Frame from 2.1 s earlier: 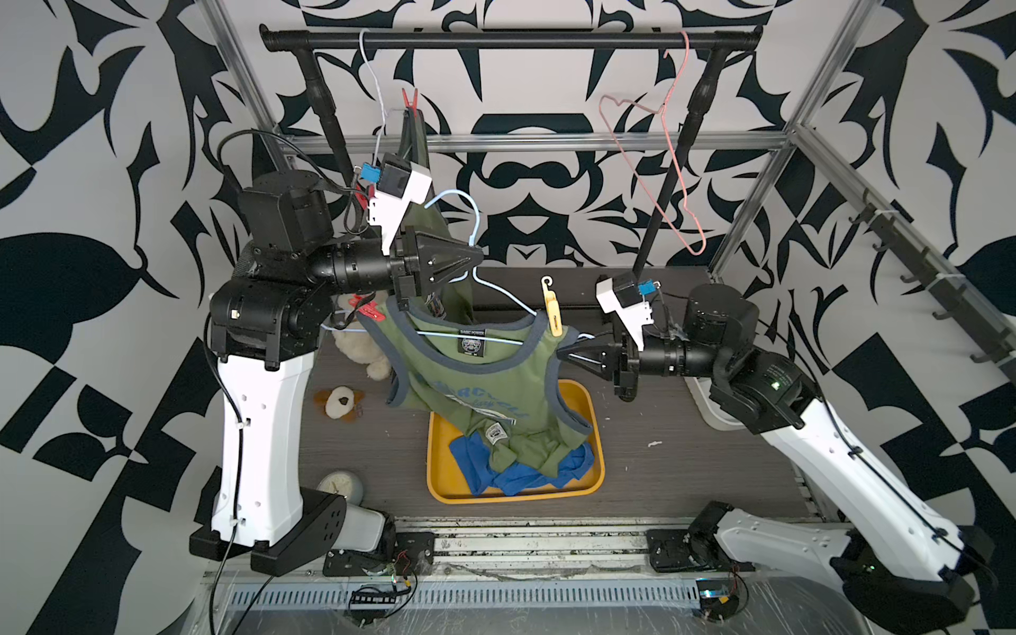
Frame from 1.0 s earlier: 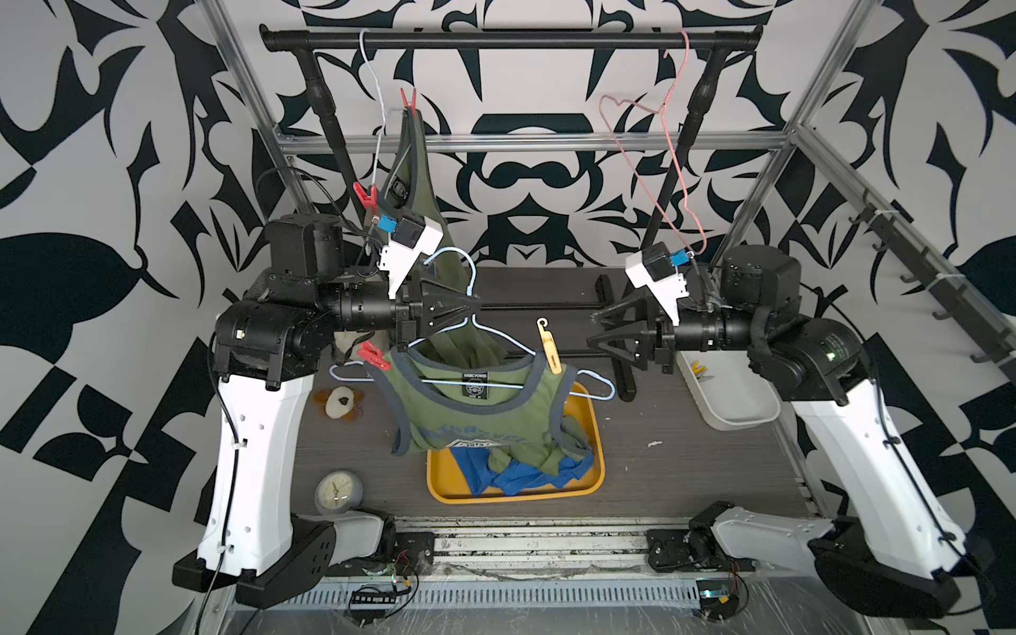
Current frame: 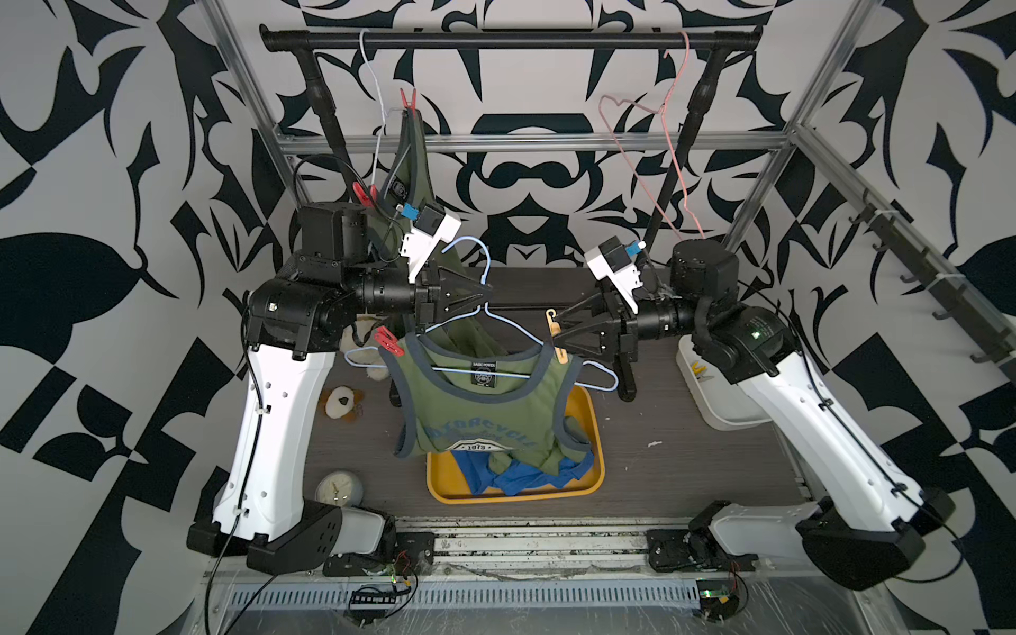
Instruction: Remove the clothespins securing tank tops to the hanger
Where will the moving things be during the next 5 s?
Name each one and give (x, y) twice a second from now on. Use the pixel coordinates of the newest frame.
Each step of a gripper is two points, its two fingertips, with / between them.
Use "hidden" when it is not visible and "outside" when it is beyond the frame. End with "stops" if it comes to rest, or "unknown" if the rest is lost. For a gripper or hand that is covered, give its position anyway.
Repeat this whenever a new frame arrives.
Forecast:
light blue wire hanger: (483, 333) (484, 332) (484, 333) (484, 335) (484, 336) (484, 333) (489, 337) (492, 341) (494, 344) stops
yellow clothespin: (557, 338) (557, 335) (562, 324) (566, 313) (570, 305) hidden hidden hidden hidden hidden (710, 389)
red clothespin: (389, 341) (391, 340) (391, 341) (391, 343) (391, 344) (394, 343) (398, 343) (402, 345) (406, 347) stops
robot's left gripper: (490, 294)/(491, 295) (491, 292)/(492, 293) (491, 292)/(492, 293) (490, 296)/(491, 297) (493, 297)/(494, 299) (495, 294)/(495, 295) (501, 296)/(501, 297) (504, 301)/(504, 302) (509, 306)/(509, 307) (512, 308)/(513, 309) (515, 313)/(516, 314)
robot's right gripper: (556, 340)/(552, 324) (540, 346)/(539, 334) (543, 342)/(542, 332) (543, 336)/(543, 329) (575, 288)/(579, 283) (653, 307)/(660, 308) (712, 343)/(718, 346) (711, 363)/(717, 367) (704, 368)/(715, 375) (709, 360)/(721, 368) (713, 342)/(722, 349)

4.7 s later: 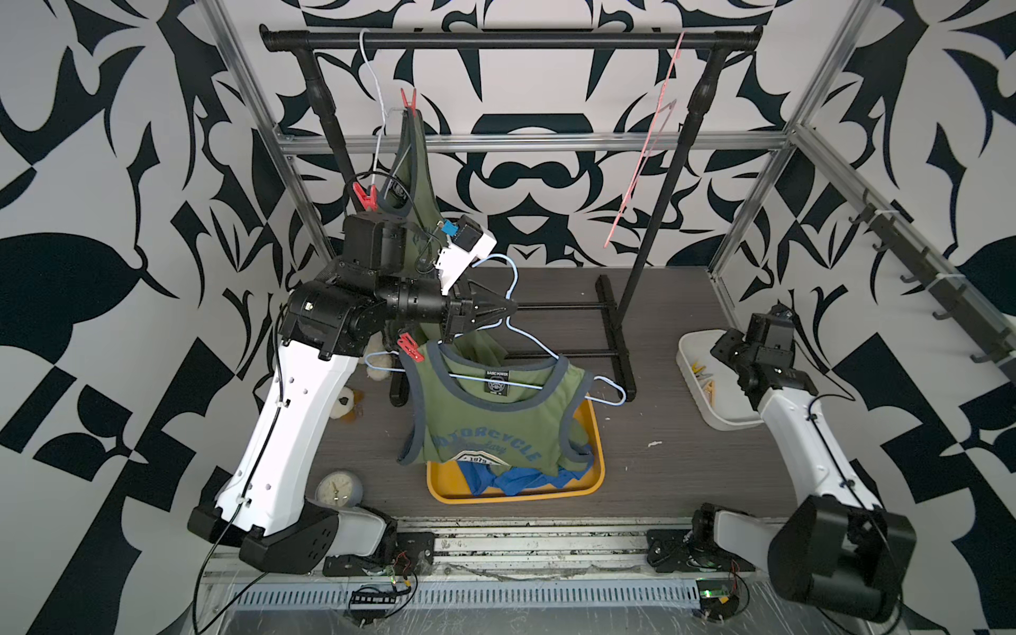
light blue wire hanger: (497, 346) (500, 351) (505, 352) (510, 351) (513, 353) (514, 354) (520, 354) (541, 357) (559, 369) (575, 378) (576, 376)
green tank top: (495, 414) (497, 418) (500, 419) (502, 418) (503, 420) (504, 420) (508, 420) (520, 422) (532, 424) (540, 425) (541, 424)
red clothespin: (411, 348) (416, 348) (423, 346) (427, 341) (428, 344) (431, 340) hidden hidden hidden (484, 370) (484, 367)
robot's left gripper: (513, 308)/(514, 309) (517, 313)/(517, 314) (524, 314)/(525, 315) (529, 312)/(529, 313) (530, 315)/(531, 316) (531, 314)/(532, 317) (517, 312)/(523, 331) (483, 331)/(494, 371) (472, 334)/(481, 382) (476, 335)/(483, 381) (481, 346)/(485, 374)
robot's right gripper: (724, 340)/(735, 349) (693, 327)/(700, 331) (644, 314)/(646, 310) (549, 340)/(552, 331) (520, 345)/(524, 336) (518, 338)/(518, 338) (521, 336)/(521, 336) (550, 340)/(550, 340) (567, 359)/(567, 359) (578, 364)/(578, 364) (579, 362)/(579, 362)

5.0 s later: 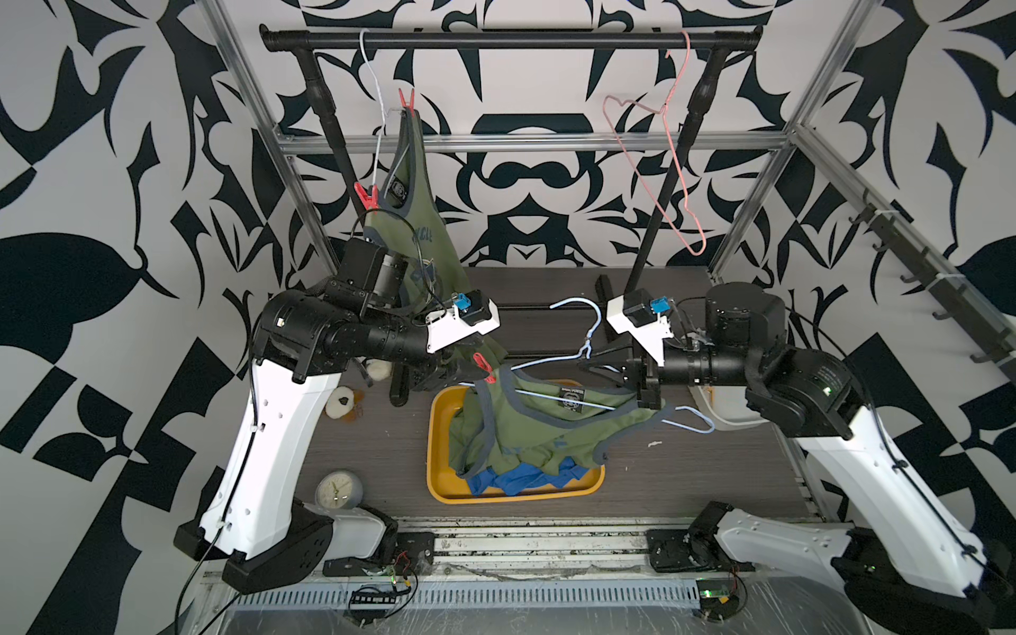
light blue wire hanger: (576, 376) (576, 376) (567, 371) (539, 371) (528, 394) (527, 418) stops
green tank top: (541, 424) (541, 424) (538, 424) (530, 430) (524, 442) stops
red clothespin: (484, 367) (484, 365) (483, 362) (479, 357) (496, 352) (509, 346) (517, 339) (524, 329) (529, 320) stops
robot's left gripper: (481, 346)/(485, 374) (482, 352)/(485, 369) (480, 358)/(481, 363) (469, 348)/(470, 352) (485, 343)/(486, 346) (496, 336)/(497, 340) (504, 332)/(506, 336) (512, 314)/(514, 318) (514, 307)/(516, 312) stops
robot's right gripper: (579, 362)/(579, 362) (579, 361)/(579, 361) (574, 357)/(574, 357) (539, 355)/(539, 355) (519, 378)/(519, 378) (519, 397)/(523, 393) (534, 357)/(540, 353) (565, 329)/(567, 321) (553, 322)/(551, 313) (549, 329)/(544, 318) (533, 329)/(529, 319)

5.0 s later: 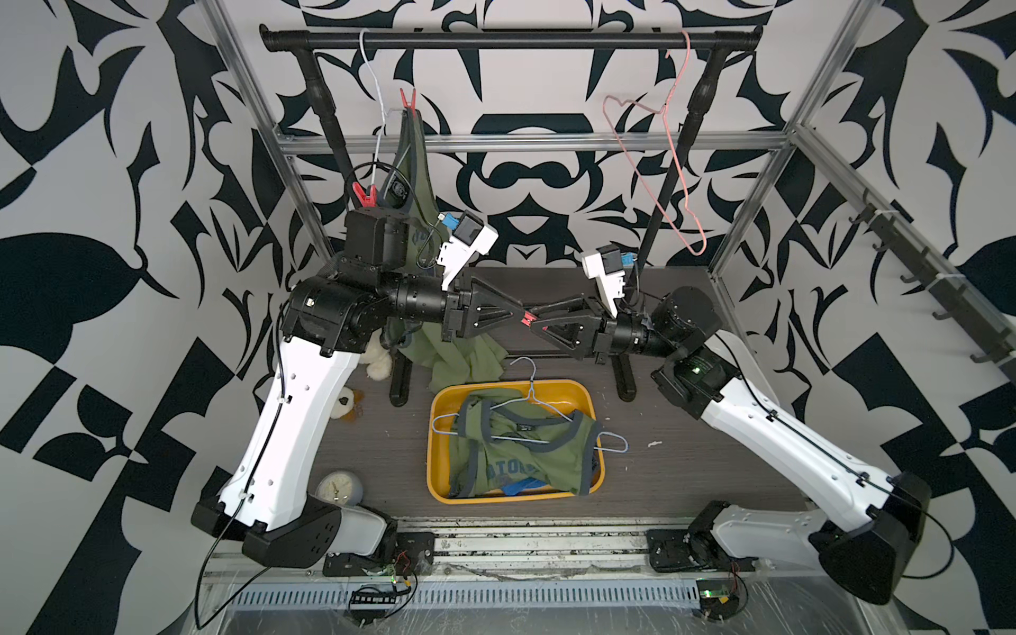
red clothespin: (535, 322) (536, 324) (536, 325) (582, 324) (657, 320) (694, 350) (702, 378) (706, 383) hidden hidden hidden
robot's left gripper: (518, 308)/(520, 315) (520, 311)/(522, 317) (521, 310)/(523, 317) (514, 297)/(522, 313) (472, 288)/(494, 314) (470, 305)/(493, 333) (473, 311)/(495, 338) (474, 314)/(496, 341) (479, 325)/(496, 357) (475, 338)/(490, 372) (474, 346)/(489, 380)
robot's right gripper: (534, 328)/(530, 318) (531, 329)/(528, 320) (529, 327)/(528, 324) (534, 327)/(534, 323) (638, 303)/(641, 303) (700, 349)/(703, 352) (702, 369)/(706, 374) (701, 368)/(708, 375) (632, 311)/(638, 314) (550, 375)/(555, 374) (538, 390)/(544, 390)

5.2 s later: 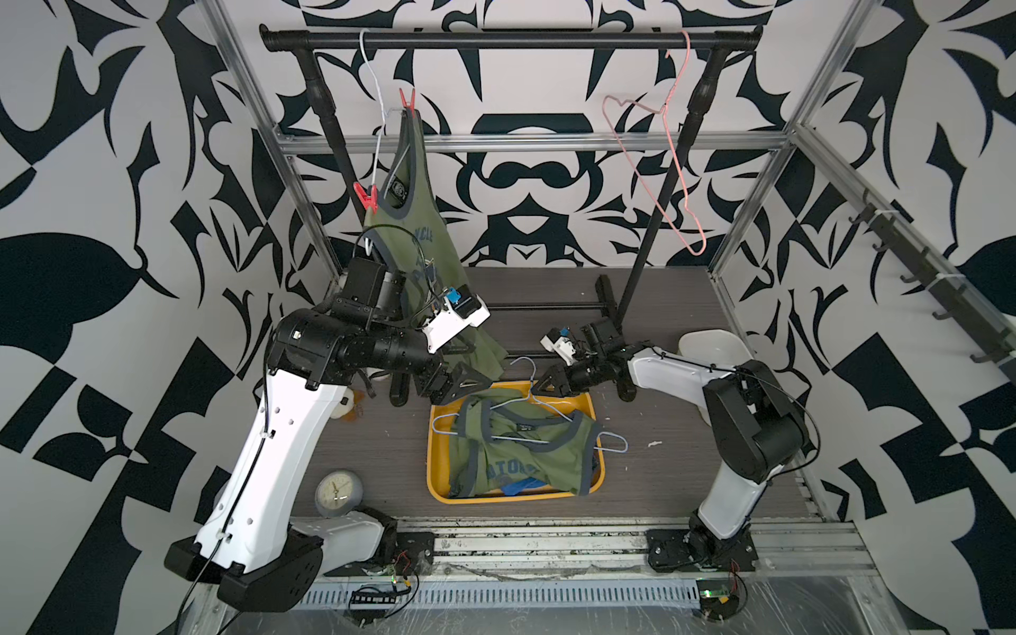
light blue wire hanger: (529, 419) (529, 420) (528, 422) (527, 424) (529, 407) (539, 392) (549, 382) (546, 365) (538, 365) (531, 368) (531, 369)
green tank top: (521, 444) (521, 444) (521, 445) (521, 446) (521, 444) (523, 438) (525, 426) (520, 411) (516, 412) stops
robot's left gripper: (474, 349)/(488, 382) (473, 349)/(487, 384) (472, 349)/(486, 384) (471, 350)/(485, 385) (468, 342)/(486, 376) (453, 329)/(478, 356) (454, 327)/(484, 349) (456, 329)/(488, 351) (459, 323)/(490, 343) (455, 321)/(484, 336) (463, 327)/(468, 330)
robot's right gripper: (533, 392)/(540, 392) (532, 400)/(536, 399) (530, 404)/(533, 403) (531, 410)/(532, 410) (530, 399)/(530, 399) (545, 373)/(545, 373) (557, 363)/(557, 363) (550, 339)/(550, 339) (536, 346)/(536, 346) (530, 349)/(530, 349) (527, 350)/(527, 350)

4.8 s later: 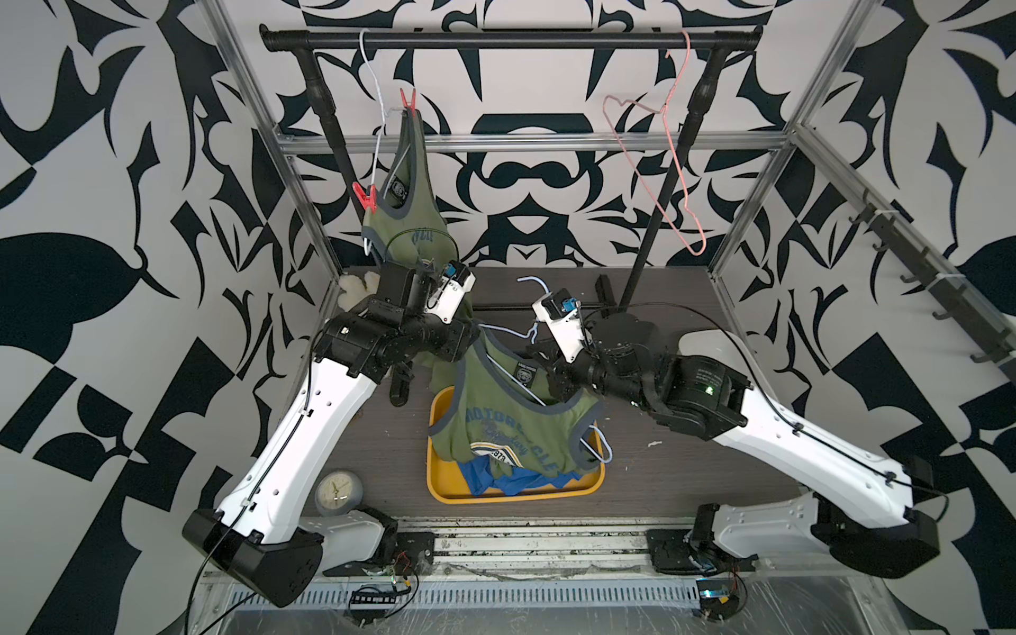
light blue wire hanger: (529, 370) (535, 368) (554, 383) (561, 384) (577, 384) (571, 388) (557, 383) (540, 360) (508, 340) (498, 329) (489, 302)
robot's left gripper: (458, 324)/(477, 334) (462, 327)/(464, 327) (454, 326)/(455, 326) (455, 327)/(456, 328) (443, 322)/(444, 322) (442, 322)/(443, 322) (441, 335)/(442, 335) (445, 359)/(446, 359) (442, 377)/(443, 377) (448, 389)/(449, 389) (456, 405)/(457, 406)
robot's right gripper: (528, 350)/(528, 350) (537, 349)/(537, 349) (561, 365)/(561, 365) (570, 366)/(570, 366) (590, 365)/(591, 365) (584, 374)/(585, 374) (568, 367)/(568, 367) (556, 347)/(556, 347) (529, 327)/(529, 327) (517, 319)/(517, 319) (510, 295)/(510, 295)

